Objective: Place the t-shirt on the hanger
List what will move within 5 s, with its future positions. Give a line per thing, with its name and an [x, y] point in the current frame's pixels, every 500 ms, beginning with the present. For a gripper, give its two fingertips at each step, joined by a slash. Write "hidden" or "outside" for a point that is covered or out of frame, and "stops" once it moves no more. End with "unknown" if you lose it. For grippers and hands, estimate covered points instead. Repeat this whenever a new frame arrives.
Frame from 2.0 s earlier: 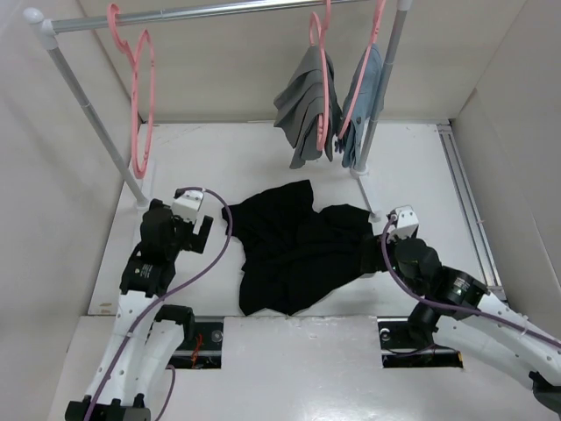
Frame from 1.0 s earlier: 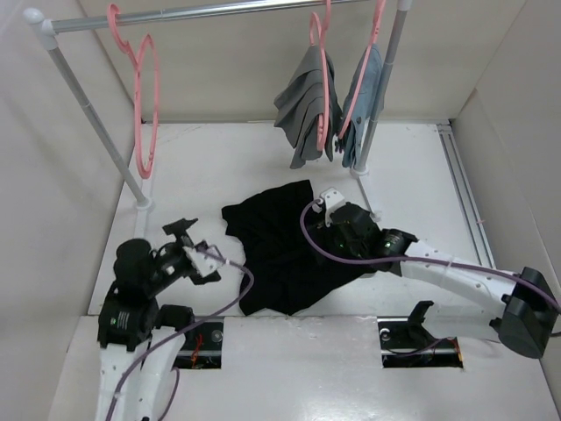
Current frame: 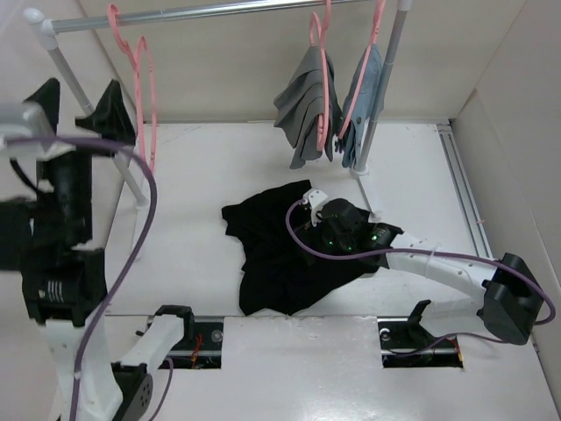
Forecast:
pink plastic hanger: [142, 95] [145, 89] [152, 77] [161, 69] [192, 132] [207, 165] [212, 166] [227, 177] [240, 191] [238, 191] [237, 195]
black t-shirt: [293, 246] [293, 246] [293, 246] [293, 246] [293, 246] [296, 250] [304, 257] [308, 260] stops
robot's left gripper: [60, 75]/[116, 77] [107, 103]/[155, 99] [151, 116]/[154, 116] [150, 114]/[154, 115] [174, 187]/[177, 188] [182, 204]/[185, 205] [182, 200]/[185, 201] [196, 210]/[198, 212] [202, 221]/[204, 223] [202, 218]/[204, 220] [197, 228]/[199, 230]
robot's right gripper: [296, 251]/[318, 232] [295, 252]/[315, 233] [295, 249]/[316, 229] [299, 247]/[321, 227] [302, 241]/[326, 223] [307, 259]/[307, 259] [341, 303]/[363, 294] [323, 265]/[351, 253] [245, 210]/[270, 201] [207, 197]/[231, 201] [209, 213]/[211, 214]

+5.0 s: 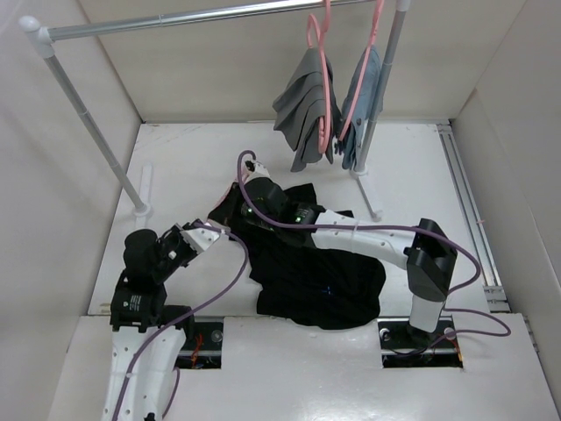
pink plastic hanger: [237, 195] [238, 198] [241, 198] [227, 189] [224, 210] [278, 233] [344, 255] [361, 256] [362, 251] [353, 253] [352, 259]
black t-shirt: [308, 260] [308, 260] [308, 260] [308, 260] [308, 260] [308, 260] [308, 260] [302, 258] [250, 248] [243, 251] [243, 251]
robot's left gripper: [197, 228]/[199, 230] [199, 234]/[201, 236] [210, 231]/[211, 233] [205, 232]/[207, 234] [204, 216]/[229, 249] [208, 211]/[223, 226] [254, 231]/[254, 262] [257, 258]/[257, 261] [190, 246]/[188, 253] [237, 197]/[243, 225] [280, 226]/[286, 251]
robot's right gripper: [210, 213]/[212, 213] [194, 208]/[216, 218] [205, 203]/[232, 213] [207, 216]/[207, 216] [227, 217]/[229, 217] [285, 239]/[286, 238] [350, 264]/[352, 263] [367, 265]/[369, 264] [367, 258]/[370, 257] [359, 260]/[362, 259] [359, 266]/[361, 265]

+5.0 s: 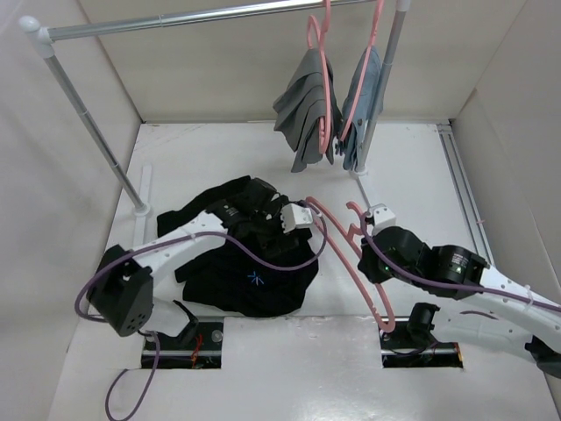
pink plastic hanger: [352, 258] [347, 267] [346, 268] [371, 261] [352, 274] [344, 263] [337, 252] [339, 267] [336, 261] [332, 257] [328, 256]
black t-shirt: [243, 251] [243, 251] [243, 250] [243, 250] [243, 248] [245, 246] stops
robot's left gripper: [281, 224]/[286, 251] [278, 241]/[278, 242] [283, 222]/[283, 224] [277, 222]/[277, 224] [286, 214]/[287, 216] [300, 210]/[301, 212] [317, 218]/[317, 220] [286, 202]/[287, 204] [296, 215]/[297, 217] [298, 227]/[296, 240] [282, 202]/[281, 232]
robot's right gripper: [359, 265]/[361, 264] [354, 275]/[356, 274] [355, 282]/[357, 281] [382, 275]/[384, 274] [362, 281]/[364, 280] [351, 273]/[352, 272] [335, 256]/[337, 254] [340, 274]/[341, 272] [339, 261]/[341, 259] [334, 257]/[336, 255] [328, 260]/[329, 258]

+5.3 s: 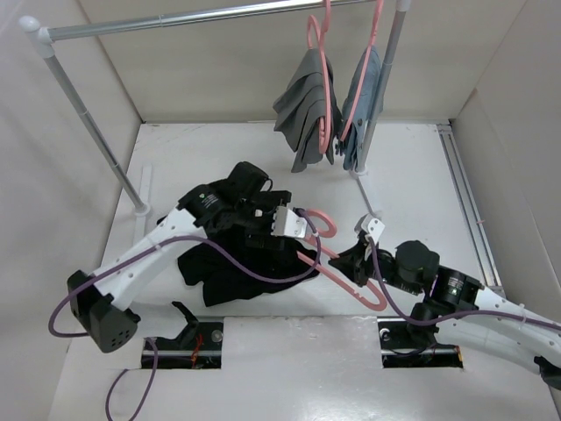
pink plastic hanger: [326, 256] [323, 254] [305, 261] [301, 273] [297, 258] [293, 239] [291, 225] [289, 219] [290, 222] [291, 226] [291, 231]
black t-shirt: [245, 243] [243, 244] [236, 245] [232, 245] [240, 245] [250, 246] [257, 246] [262, 247] [267, 247] stops
robot's left gripper: [279, 211]/[274, 239] [277, 231]/[276, 235] [268, 244]/[267, 247] [265, 249]/[264, 252] [263, 251]/[261, 254] [259, 232]/[258, 234] [245, 209]/[246, 212] [241, 209]/[242, 211] [245, 215]/[245, 218] [243, 221]/[243, 224] [251, 226]/[251, 228]
robot's right gripper: [328, 261]/[329, 259] [325, 259]/[326, 257] [314, 271]/[330, 243] [302, 254]/[317, 236] [297, 268]/[305, 261] [323, 260]/[323, 260] [352, 262]/[352, 262] [357, 253]/[357, 253] [370, 251]/[370, 251] [375, 243]/[375, 243] [364, 235]/[364, 235]

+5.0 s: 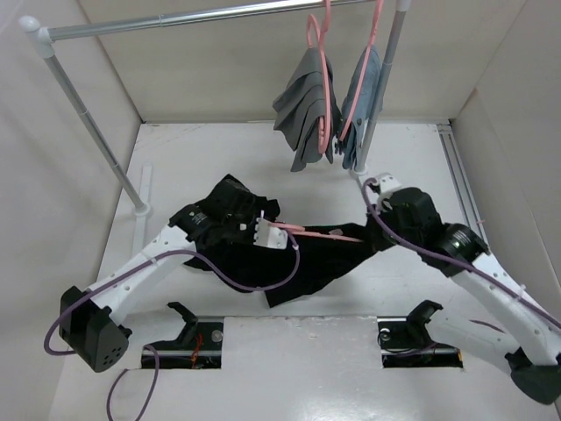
pink plastic hanger: [291, 231] [301, 235] [307, 235] [315, 235] [313, 222] [287, 208] [261, 202] [254, 202] [255, 206] [260, 210] [262, 221]
black t-shirt: [268, 246] [277, 250] [282, 254] [286, 258] [282, 253] [271, 248] [261, 247] [259, 246] [261, 248] [264, 251] [267, 260]
robot's left gripper: [253, 226]/[253, 229] [264, 227]/[264, 230] [267, 228]/[266, 230] [265, 214]/[265, 217] [249, 179]/[257, 216] [248, 185]/[263, 219] [241, 197]/[256, 223] [240, 184]/[252, 210] [250, 179]/[257, 200] [252, 190]/[253, 197] [260, 206]/[261, 212]
robot's right gripper: [360, 234]/[360, 234] [326, 246]/[346, 224] [312, 260]/[323, 238] [326, 247]/[327, 245] [330, 239]/[332, 237] [284, 221]/[286, 220] [267, 217]/[269, 216] [261, 219]/[263, 218] [259, 222]/[261, 220] [258, 228]/[263, 221] [284, 253]/[291, 211]

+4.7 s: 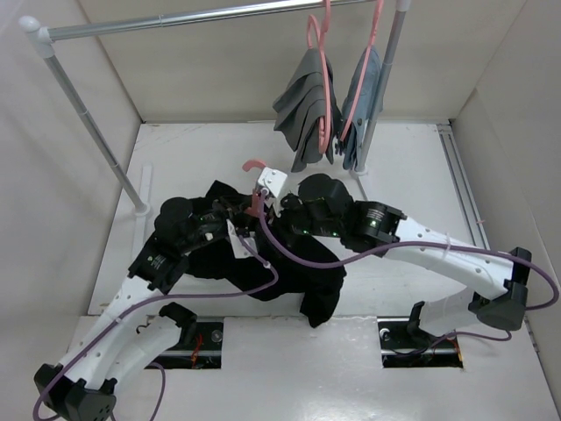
pink plastic hanger: [261, 211] [262, 226] [256, 239] [257, 239] [259, 238] [260, 233] [253, 206] [238, 193] [232, 180] [238, 186] [237, 186]
black t-shirt: [265, 251] [269, 266] [260, 266] [263, 268] [267, 270] [267, 271] [257, 258] [242, 241] [235, 231] [235, 240] [234, 242]
robot's left gripper: [256, 197]/[257, 204] [261, 210]/[262, 215] [260, 224]/[259, 229] [256, 225]/[256, 229] [254, 224]/[254, 228] [252, 205]/[256, 235] [232, 180]/[256, 218] [235, 200]/[261, 225] [229, 203]/[256, 226] [222, 206]/[225, 208] [213, 205]/[232, 217]
robot's right gripper: [253, 241]/[265, 215] [294, 252]/[301, 209] [257, 221]/[268, 191] [253, 198]/[255, 195] [248, 199]/[249, 198] [260, 200]/[261, 199] [256, 171]/[258, 170] [232, 156]/[234, 156] [229, 150]/[231, 149] [231, 151]/[233, 150] [227, 151]/[229, 151]

